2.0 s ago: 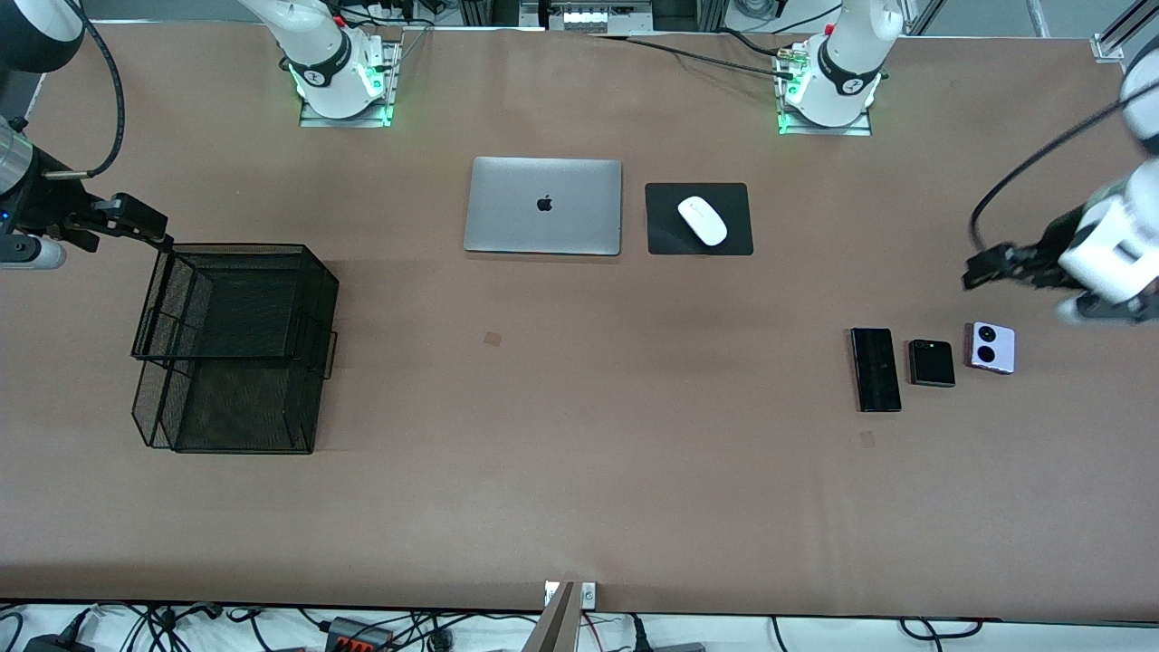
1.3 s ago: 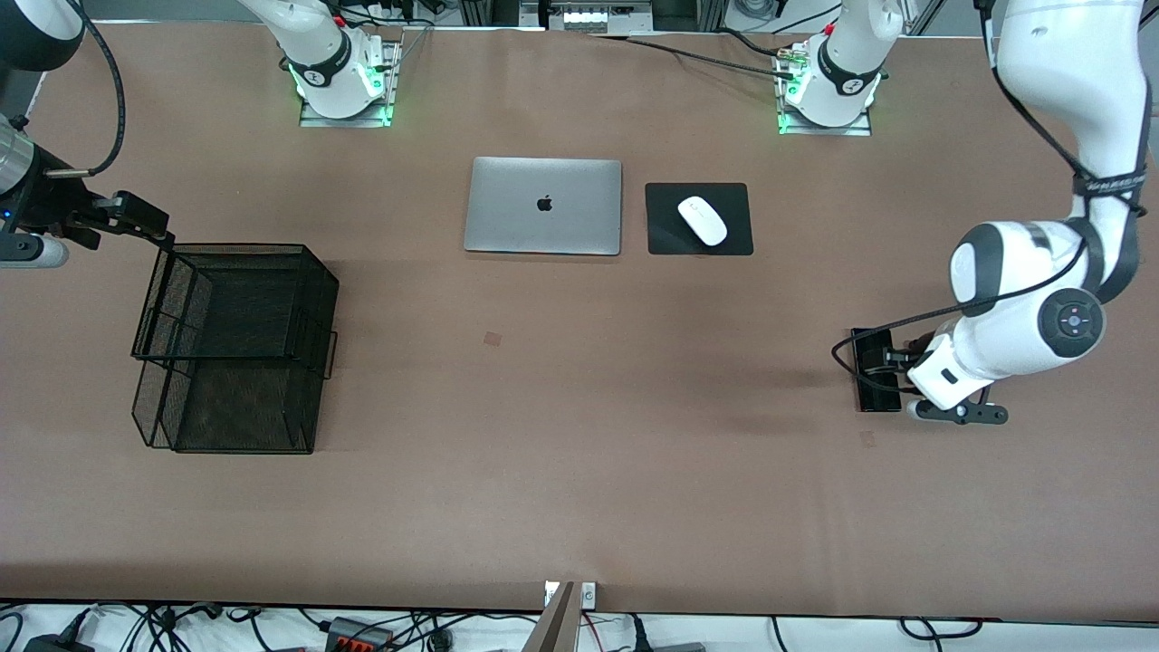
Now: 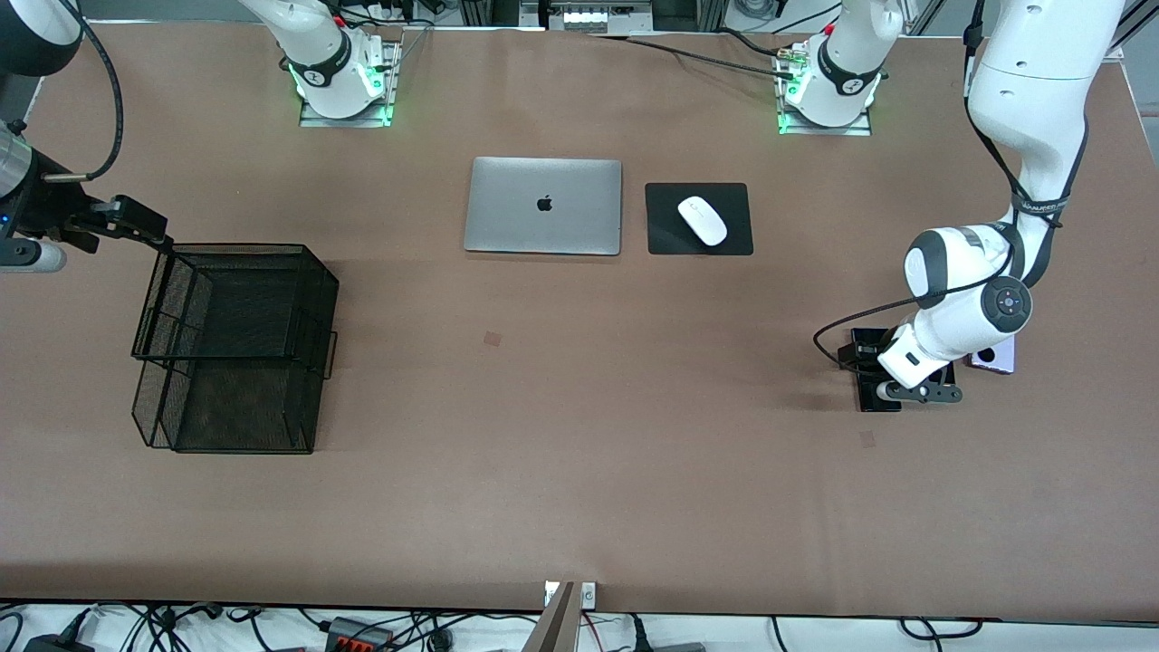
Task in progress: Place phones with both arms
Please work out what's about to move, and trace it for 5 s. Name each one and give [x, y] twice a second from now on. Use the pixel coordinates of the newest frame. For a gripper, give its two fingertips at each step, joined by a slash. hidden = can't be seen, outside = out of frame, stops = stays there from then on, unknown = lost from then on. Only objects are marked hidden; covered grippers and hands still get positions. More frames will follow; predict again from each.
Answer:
long black phone: [876, 369] [876, 369] [876, 369] [876, 369] [876, 369] [876, 369] [876, 369] [875, 369] [823, 371] [709, 372] [579, 373]
robot's left gripper: [841, 365]/[886, 368] [844, 366]/[889, 371] [849, 366]/[894, 371] [849, 368]/[894, 373] [849, 368]/[894, 374] [851, 369]/[896, 377] [851, 369]/[896, 377] [855, 372]/[892, 378] [821, 371]/[856, 371] [650, 371]/[687, 363] [554, 382]/[591, 369]
robot's right gripper: [98, 248]/[166, 248] [93, 253]/[162, 254] [95, 255]/[164, 255] [98, 258]/[166, 258] [101, 261]/[169, 261] [101, 261]/[169, 261] [102, 262]/[170, 262] [103, 262]/[170, 262] [106, 263]/[173, 263] [116, 265]/[182, 265] [159, 281]/[223, 277]

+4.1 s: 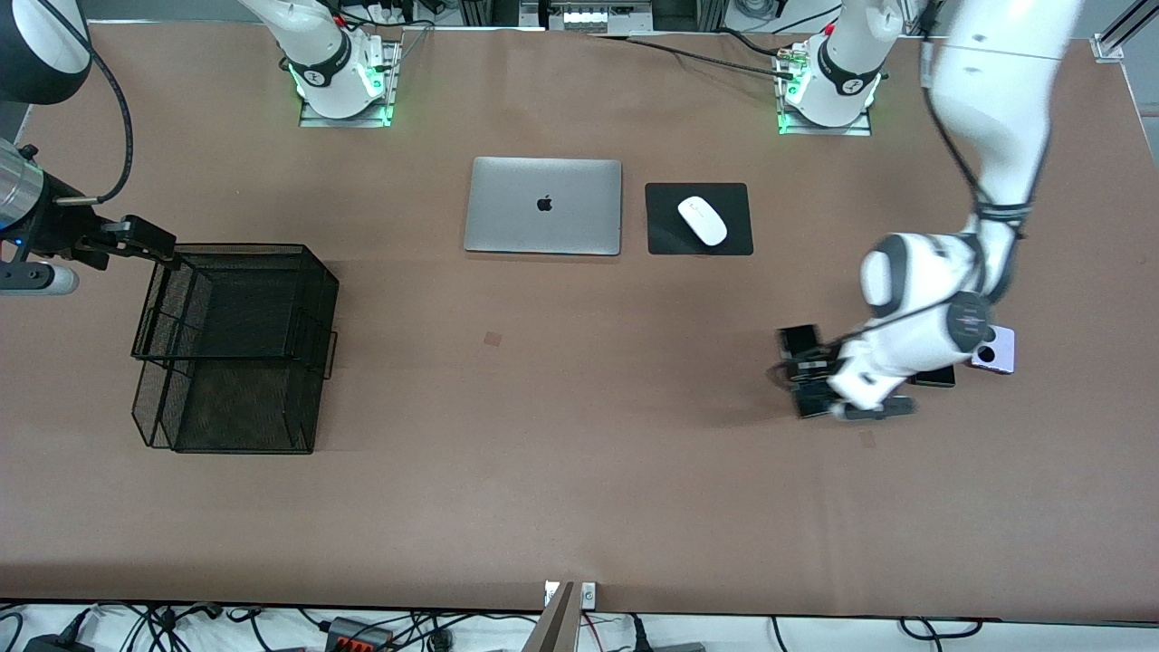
long black phone: [804, 371] [674, 372] [558, 373] [524, 367] [518, 348] stops
robot's left gripper: [789, 375]/[825, 373] [612, 369]/[651, 361] [536, 385]/[572, 373] [499, 371]/[538, 375] [493, 341]/[530, 350] [496, 353]/[542, 363] [572, 399]/[624, 403] [685, 395]/[739, 399] [805, 387]/[861, 397] [887, 381]/[937, 392] [898, 382]/[947, 397]
robot's right gripper: [108, 264]/[175, 264] [126, 268]/[192, 267] [175, 283]/[239, 278] [239, 317]/[299, 307] [268, 336]/[324, 326] [282, 337]/[338, 326] [300, 341]/[355, 330] [409, 346]/[462, 340] [469, 352]/[518, 350] [487, 344]/[535, 344] [490, 340]/[537, 342]

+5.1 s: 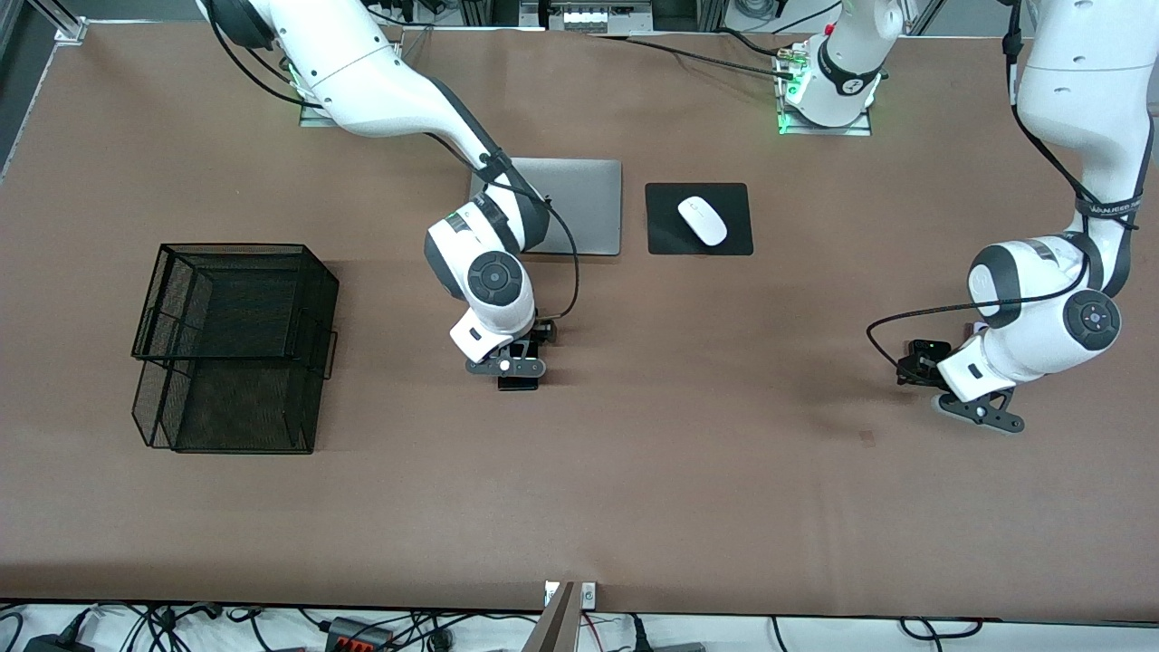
long black phone: [518, 348] [518, 348] [518, 348] [512, 359] [481, 365] [362, 352] [263, 332] [231, 309] [250, 301] [255, 303] [260, 306]
small black flip phone: [931, 362] [931, 362] [931, 362] [931, 362] [931, 362] [931, 362] [931, 362] [924, 361] [874, 363] [742, 361] [619, 358]
robot's left gripper: [900, 381]/[949, 397] [906, 371]/[953, 383] [912, 365]/[959, 371] [908, 362]/[953, 366] [905, 361]/[951, 366] [906, 361]/[952, 368] [908, 361]/[954, 369] [909, 363]/[947, 368] [855, 363]/[892, 366] [708, 363]/[744, 358] [590, 370]/[626, 359]
robot's right gripper: [491, 339]/[537, 341] [491, 338]/[538, 340] [493, 339]/[539, 341] [500, 342]/[539, 343] [469, 361]/[510, 365] [353, 349]/[400, 353] [232, 321]/[281, 321] [211, 297]/[256, 295] [229, 287]/[273, 285] [235, 291]/[278, 289] [231, 299]/[280, 297]

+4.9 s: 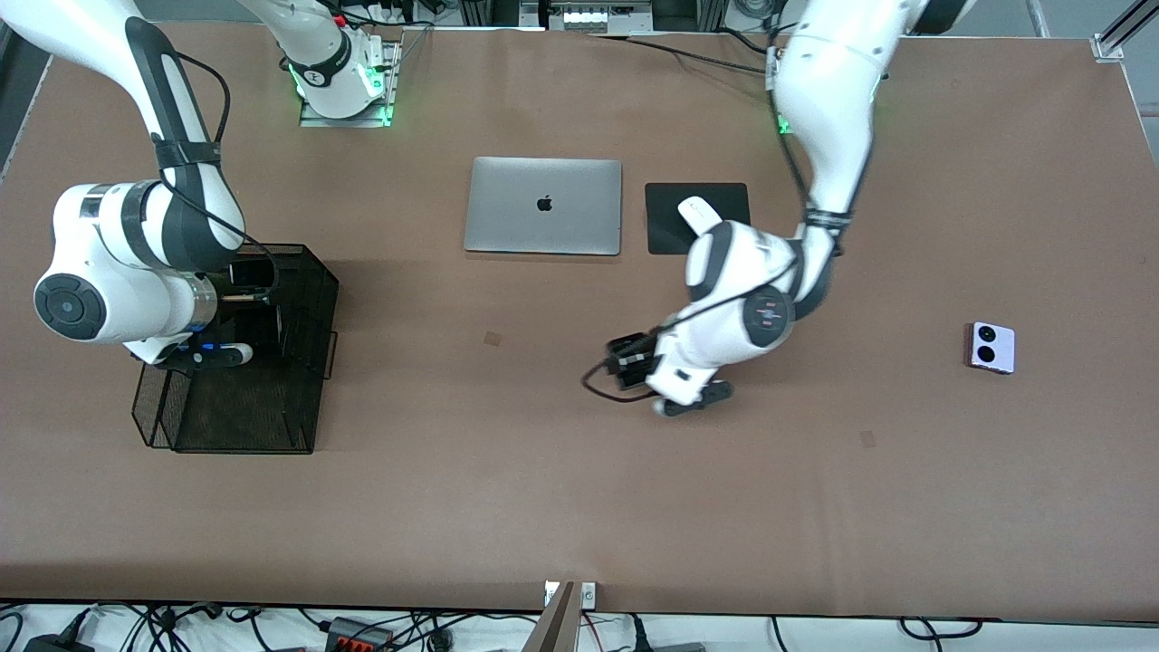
small black flip phone: [630, 359] [572, 358] [516, 357] stops
robot's left gripper: [610, 366]/[646, 356] [534, 385]/[568, 376] [492, 359]/[530, 360] [495, 354]/[535, 362] [499, 365]/[546, 374] [613, 407]/[665, 409] [784, 389]/[839, 399] [891, 366]/[943, 375] [954, 355]/[1006, 377] [973, 352]/[1021, 377] [985, 342]/[1032, 358]
robot's right gripper: [235, 298]/[279, 296] [202, 313]/[258, 310] [201, 321]/[259, 318] [223, 335]/[281, 328] [237, 345]/[295, 337] [275, 357]/[332, 346] [391, 379]/[442, 365] [461, 369]/[509, 360] [483, 370]/[531, 365] [486, 370]/[533, 366] [491, 374]/[538, 371]

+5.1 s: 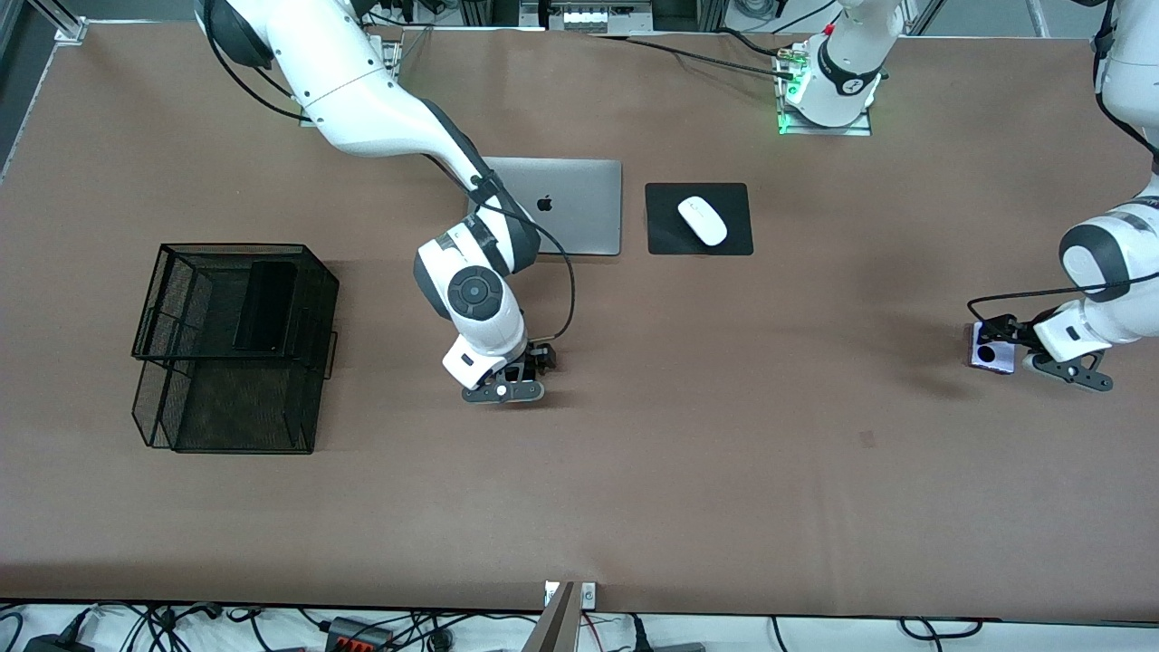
small black flip phone: [516, 362] [491, 364] [466, 366] [397, 359] [276, 331] [211, 307] [201, 303] [204, 312] stops
lilac flip phone: [991, 348] [991, 348] [991, 348] [991, 348] [991, 348] [963, 349] [812, 362] [663, 358] [564, 368] [522, 359] [520, 360]
robot's left gripper: [980, 342]/[1026, 357] [971, 345]/[1017, 357] [970, 344]/[1015, 356] [968, 343]/[1012, 355] [969, 343]/[1010, 355] [940, 346]/[975, 355] [793, 368]/[828, 366] [636, 361]/[672, 349] [537, 372]/[575, 364] [495, 357]/[535, 360] [502, 362]/[542, 366]
robot's right gripper: [491, 373]/[538, 370] [493, 371]/[539, 368] [494, 373]/[533, 371] [369, 363]/[414, 368] [260, 341]/[307, 343] [192, 314]/[236, 316] [180, 306]/[223, 309] [180, 315]/[222, 319] [144, 330]/[199, 334] [118, 352]/[180, 352] [131, 363]/[194, 361]

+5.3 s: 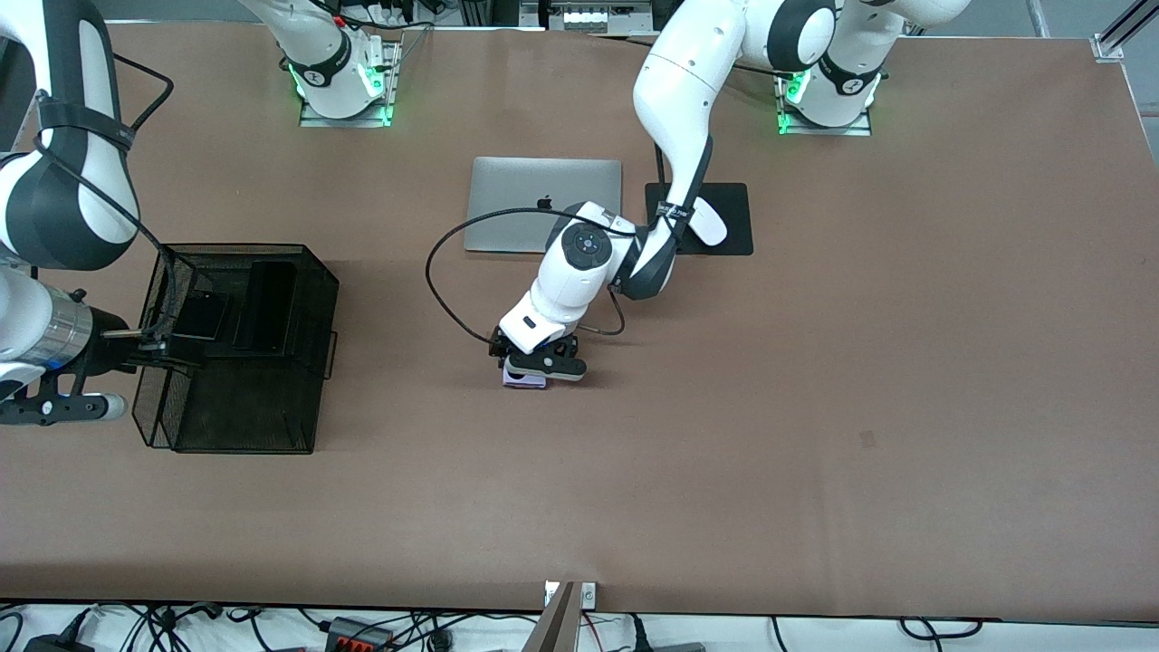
lilac flip phone: [523, 364] [522, 371] [522, 371] [522, 371] [522, 371] [522, 371] [522, 371] [522, 371] [522, 371] [456, 389] [381, 410]
robot's left gripper: [499, 363]/[540, 368] [492, 368]/[539, 374] [600, 425]/[651, 428] [734, 414]/[790, 419] [877, 345]/[941, 345] [982, 306]/[1048, 298] [970, 298]/[1038, 289] [964, 287]/[1032, 278] [964, 278]/[1032, 268] [964, 280]/[1031, 266] [973, 270]/[1040, 258]
robot's right gripper: [137, 366]/[201, 364] [160, 382]/[222, 377] [225, 382]/[287, 371] [354, 391]/[410, 371] [455, 378]/[506, 363] [499, 376]/[546, 361] [497, 377]/[542, 363] [496, 375]/[542, 363] [498, 376]/[541, 366] [494, 384]/[534, 375] [376, 420]/[423, 421]

